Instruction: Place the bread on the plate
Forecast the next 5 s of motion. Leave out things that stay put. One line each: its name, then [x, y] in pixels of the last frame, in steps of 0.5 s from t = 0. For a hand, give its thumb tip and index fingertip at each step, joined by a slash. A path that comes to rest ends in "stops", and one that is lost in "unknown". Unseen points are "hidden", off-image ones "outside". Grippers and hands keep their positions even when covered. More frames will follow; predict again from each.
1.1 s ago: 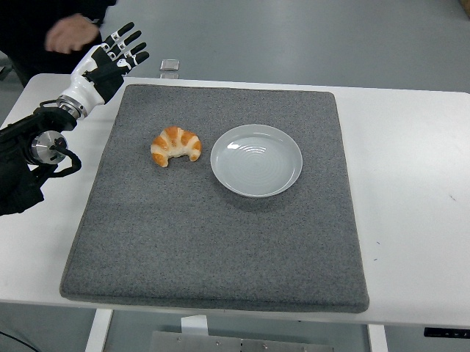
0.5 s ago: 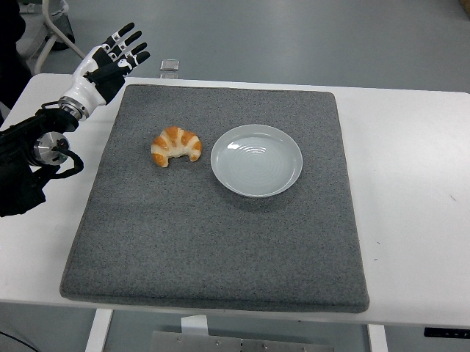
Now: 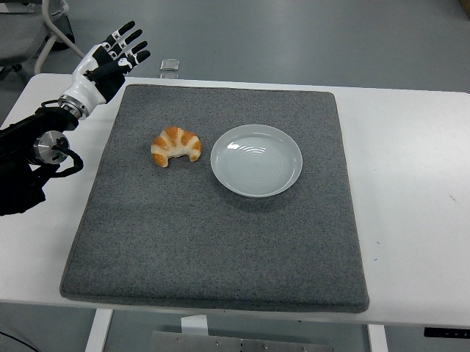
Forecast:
croissant: [176, 145] [176, 145] [176, 145] [176, 145] [176, 145] [176, 145] [176, 145] [176, 145] [177, 137] [177, 121] [131, 35]
black and white robot hand (right): [150, 53]/[134, 23] [149, 49]/[134, 18] [156, 38]/[142, 7] [192, 38]/[187, 7] [191, 94]/[218, 31] [183, 138]/[202, 84] [187, 156]/[201, 107] [186, 161]/[199, 117] [187, 151]/[198, 117] [188, 130]/[196, 108] [145, 45]/[151, 20]

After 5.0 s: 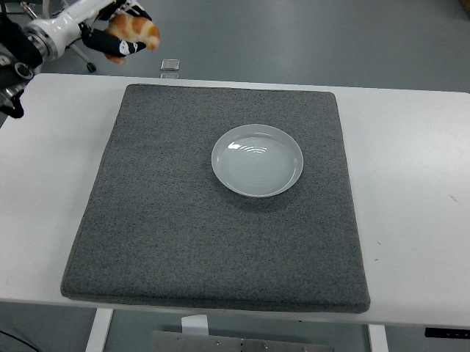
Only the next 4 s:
croissant: [131, 35] [256, 20] [263, 98] [255, 139] [250, 157] stops
black and white robot hand (right): [145, 45]/[151, 20] [270, 34]/[283, 7] [274, 111]/[287, 89] [265, 151]/[277, 131] [259, 168]/[272, 148] [258, 166]/[274, 136] [262, 156]/[278, 105] [247, 86]/[253, 41] [184, 0]/[175, 0]

